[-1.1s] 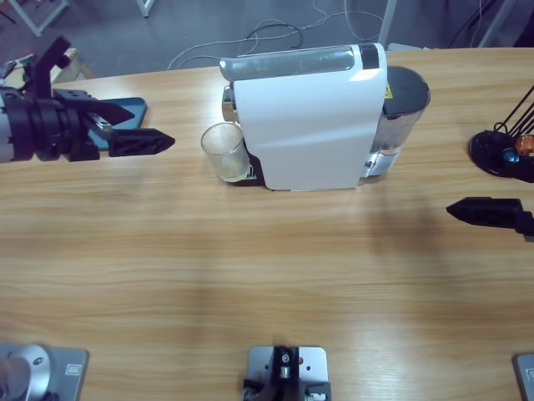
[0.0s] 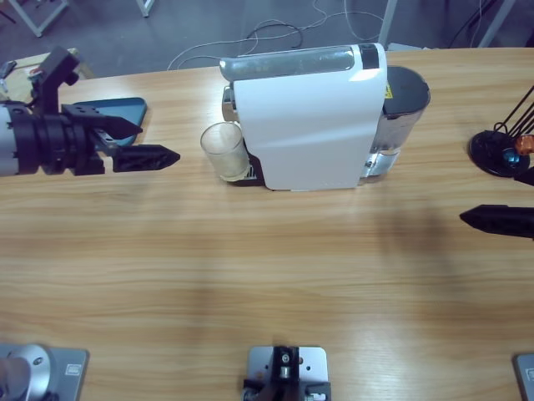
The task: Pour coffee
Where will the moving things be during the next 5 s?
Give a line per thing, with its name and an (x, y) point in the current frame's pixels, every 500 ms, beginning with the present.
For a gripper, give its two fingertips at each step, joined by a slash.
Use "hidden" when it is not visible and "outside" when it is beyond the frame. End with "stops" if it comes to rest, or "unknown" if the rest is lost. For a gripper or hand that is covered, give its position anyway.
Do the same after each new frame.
clear glass cup: (226, 152) (226, 152) (226, 152) (226, 152) (226, 152) (223, 150) (221, 148) (150, 123) (79, 104) (81, 112) (83, 116)
left gripper: (180, 156)/(143, 129) (167, 150)/(131, 115) (209, 150)/(182, 113) (237, 155)/(217, 117) (240, 160)/(220, 123) (239, 158)/(218, 127) (237, 156)/(218, 129) (165, 125)/(144, 109) (95, 98)/(71, 92) (96, 105)/(76, 102) (97, 110)/(78, 106)
right gripper: (460, 216)/(513, 177) (461, 217)/(515, 178) (453, 220)/(506, 182) (441, 218)/(494, 182) (435, 217)/(488, 181) (427, 217)/(480, 181) (425, 215)/(477, 181) (419, 216)/(471, 182) (413, 219)/(464, 184) (409, 215)/(459, 180) (407, 211)/(458, 177)

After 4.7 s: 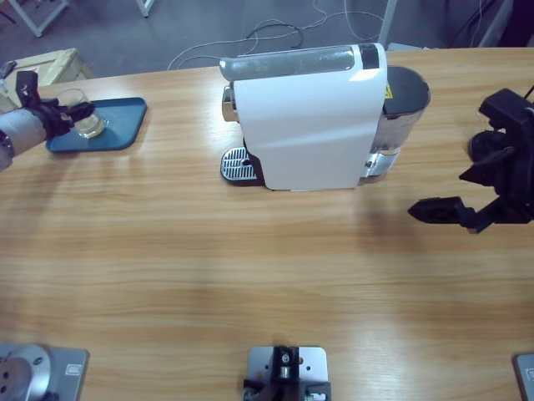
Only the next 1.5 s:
left gripper: (95, 105)/(76, 103) (98, 113)/(79, 109) (98, 114)/(61, 106) (90, 112)/(43, 107)
right gripper: (407, 211)/(458, 177) (407, 211)/(458, 176) (418, 205)/(475, 167) (433, 197)/(501, 153)

